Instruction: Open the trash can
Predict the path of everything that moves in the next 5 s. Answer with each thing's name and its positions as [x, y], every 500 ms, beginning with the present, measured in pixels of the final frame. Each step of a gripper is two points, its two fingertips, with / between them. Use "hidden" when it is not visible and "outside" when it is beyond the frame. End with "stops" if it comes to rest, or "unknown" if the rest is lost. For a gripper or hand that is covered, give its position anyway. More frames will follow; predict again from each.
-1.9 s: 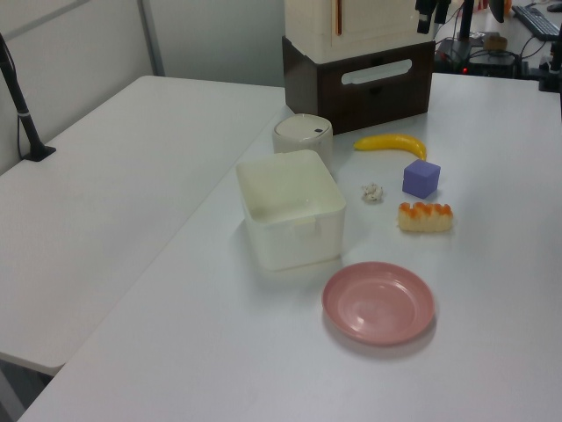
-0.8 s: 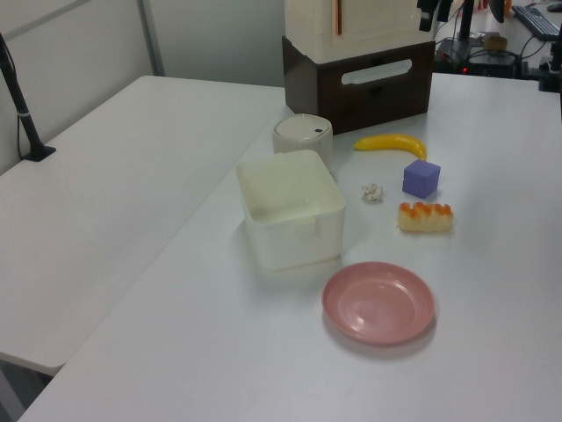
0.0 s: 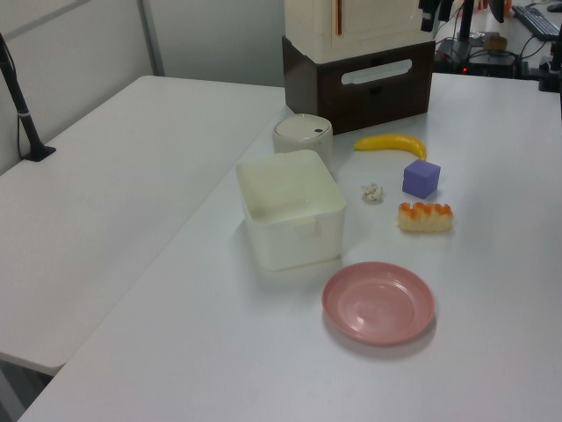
gripper: [443, 21]/[427, 31] [445, 19]/[428, 31] [445, 19]/[429, 31] [446, 20]/[432, 33] [441, 30]/[433, 38] [412, 65]/[412, 65] [360, 76]/[359, 76] [337, 106]/[337, 106] [325, 113]/[325, 113] [318, 120]/[318, 120] [315, 123]/[315, 123]

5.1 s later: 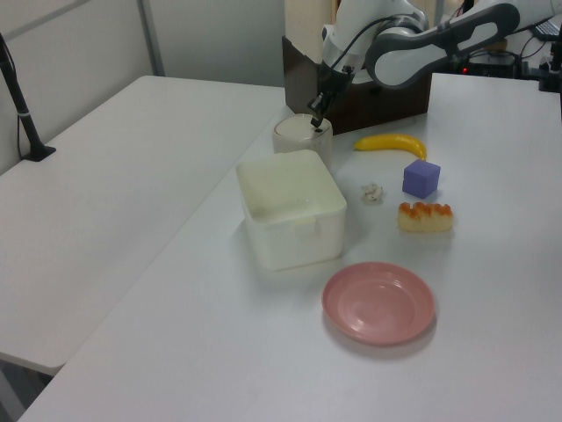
gripper: [315, 124]/[315, 124] [316, 124]/[316, 124] [314, 126]/[314, 126] [311, 128]/[311, 128] [311, 126]/[311, 126] [309, 98]/[309, 98] [328, 55]/[328, 55] [399, 28]/[398, 29] [448, 18]/[448, 18] [456, 17]/[456, 17] [447, 8]/[437, 15]

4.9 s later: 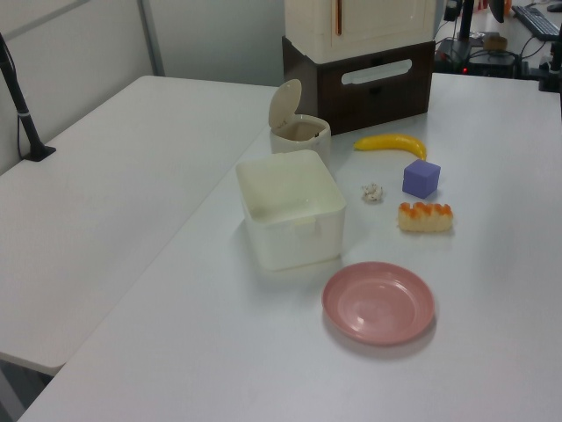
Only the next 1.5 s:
gripper: [454, 14]/[449, 20] [431, 16]/[411, 22] [440, 21]/[421, 27] [443, 18]/[423, 24]

